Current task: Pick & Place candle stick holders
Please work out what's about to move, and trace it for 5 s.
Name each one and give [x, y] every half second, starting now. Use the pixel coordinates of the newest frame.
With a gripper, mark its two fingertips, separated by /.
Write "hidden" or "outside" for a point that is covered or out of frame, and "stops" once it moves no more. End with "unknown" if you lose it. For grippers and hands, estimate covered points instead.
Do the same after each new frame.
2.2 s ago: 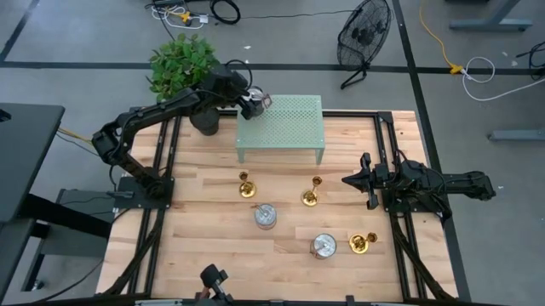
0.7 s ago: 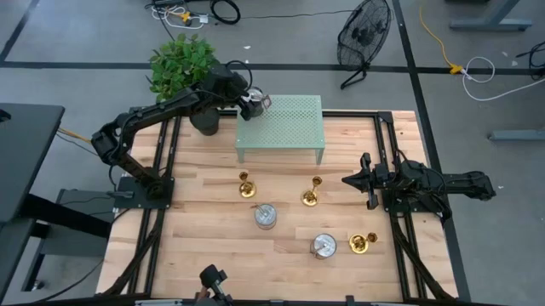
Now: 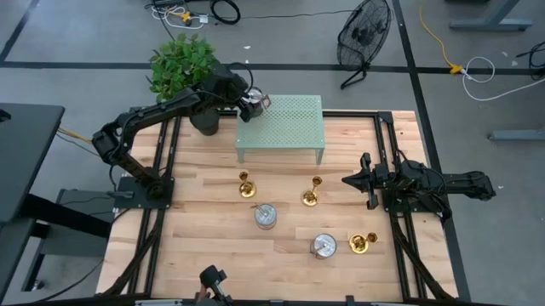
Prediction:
robot's left gripper: [248, 90]/[260, 104] [248, 89]/[260, 104] [248, 89]/[260, 104] [248, 87]/[260, 102] [246, 88]/[258, 103] [240, 89]/[252, 105] [239, 99]/[249, 117] [235, 119]/[242, 139] [229, 133]/[235, 152] [232, 151]/[234, 170] [230, 171]/[229, 192]

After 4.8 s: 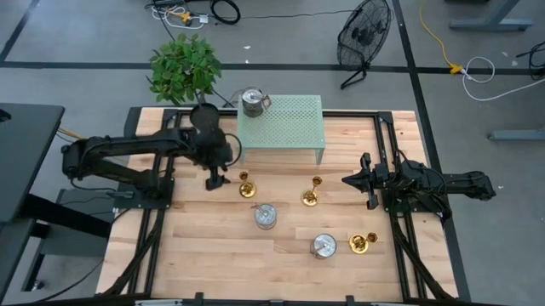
robot's left gripper: [232, 162]/[232, 183] [228, 187]/[223, 208] [236, 207]/[231, 230] [242, 212]/[240, 235] [248, 209]/[251, 231] [250, 206]/[256, 227] [257, 204]/[261, 226] [261, 204]/[263, 227] [267, 204]/[269, 226] stops

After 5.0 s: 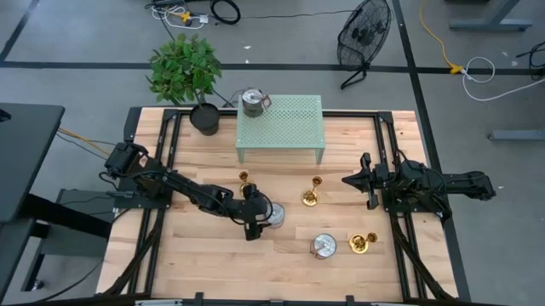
robot's left gripper: [270, 205]/[271, 226] [269, 205]/[272, 225] [270, 205]/[272, 227] [267, 204]/[269, 227] [272, 199]/[273, 223] [279, 192]/[280, 216] [279, 196]/[280, 221] [280, 200]/[279, 224] stops

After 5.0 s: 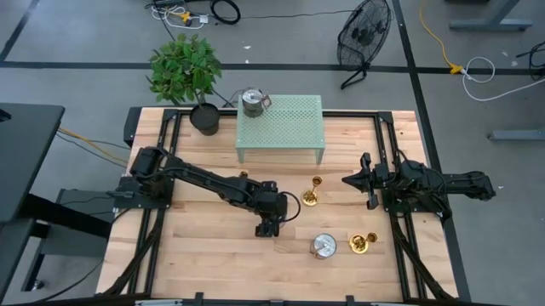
silver metal candle holder cup: [276, 215] [276, 215] [276, 215] [275, 215] [277, 215] [284, 215] [285, 213] [281, 210] [279, 190] [269, 167] [259, 153]
robot's left gripper: [279, 204]/[277, 227] [279, 203]/[278, 226] [279, 204]/[278, 226] [279, 205]/[278, 227] [281, 205]/[280, 227] [287, 202]/[286, 225] [288, 198]/[287, 222] [284, 195]/[283, 219] [280, 173]/[281, 197] [270, 154]/[274, 177] [266, 141]/[273, 163]

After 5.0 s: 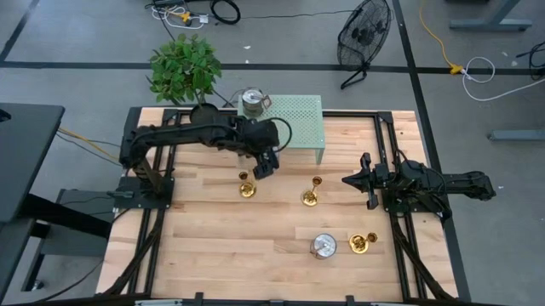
silver metal candle holder cup: [259, 153] [250, 139] [247, 125] stops
robot's left gripper: [266, 141]/[273, 163] [253, 125]/[263, 144] [239, 111]/[255, 125] [237, 112]/[254, 124] [242, 109]/[260, 120] [244, 111]/[261, 122] [244, 111]/[261, 122] [244, 111]/[261, 123] [243, 109]/[260, 122] [243, 109]/[261, 122] [243, 105]/[260, 119]

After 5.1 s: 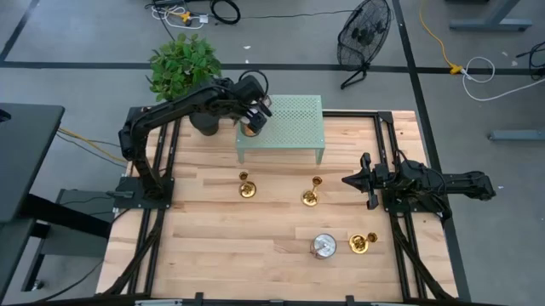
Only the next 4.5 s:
robot's left gripper: [241, 104]/[259, 118] [242, 105]/[257, 120] [248, 112]/[256, 123] [250, 114]/[254, 120] [251, 115]/[253, 119] [254, 121]/[254, 123] [250, 131]/[250, 132] [251, 130]/[251, 131] stops

